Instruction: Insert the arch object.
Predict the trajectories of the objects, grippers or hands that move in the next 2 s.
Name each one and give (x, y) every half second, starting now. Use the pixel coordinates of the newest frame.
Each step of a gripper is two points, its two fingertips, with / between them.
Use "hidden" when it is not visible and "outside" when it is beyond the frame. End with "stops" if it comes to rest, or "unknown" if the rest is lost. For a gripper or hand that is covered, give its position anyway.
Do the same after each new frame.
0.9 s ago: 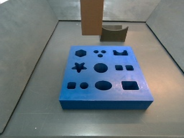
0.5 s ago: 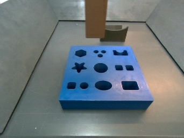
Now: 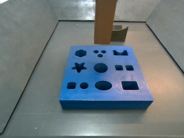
brown arch peg: (105, 14) (113, 20) (121, 27) (125, 33) (125, 35)
gripper: (113, 0)/outside (121, 11)/(107, 10) (129, 19)/(116, 19) (135, 20)/(122, 20) (130, 30)/(118, 31)

